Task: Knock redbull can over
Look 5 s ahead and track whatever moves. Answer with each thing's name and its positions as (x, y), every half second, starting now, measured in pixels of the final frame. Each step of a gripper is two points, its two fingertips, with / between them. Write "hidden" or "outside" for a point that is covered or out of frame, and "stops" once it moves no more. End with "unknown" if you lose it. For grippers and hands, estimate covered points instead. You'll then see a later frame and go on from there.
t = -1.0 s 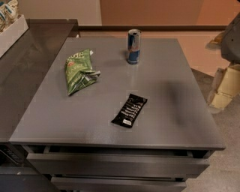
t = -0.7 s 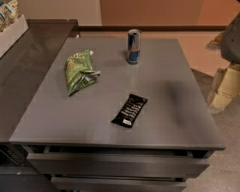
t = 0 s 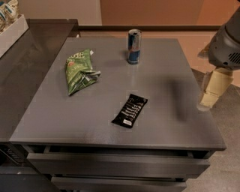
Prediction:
robot gripper: (203, 108)/(199, 56) (187, 98)/(189, 51) (171, 87)/(179, 44) (157, 80)/(170, 40) (148, 73)/(164, 36) (141, 68)/(159, 35) (138, 69)/(156, 35) (134, 68)/(153, 35) (129, 63)/(151, 34) (125, 59)/(145, 34) (122, 55)/(140, 33)

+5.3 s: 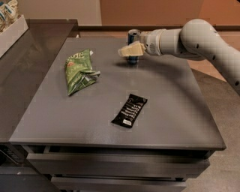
blue and silver Red Bull can: (134, 47) (135, 46) (135, 45) (137, 46) (141, 48) (144, 50) (149, 53) (154, 56) (157, 59) (156, 63) (155, 66)
robot gripper: (120, 52)/(136, 33) (123, 49)/(135, 34) (126, 45)/(134, 36) (129, 44)/(134, 37) (132, 47)/(137, 39) (135, 50)/(140, 41) (140, 56)/(144, 46) (144, 60)/(148, 50) (148, 64)/(151, 54) (146, 69)/(150, 58) (145, 73)/(149, 62)

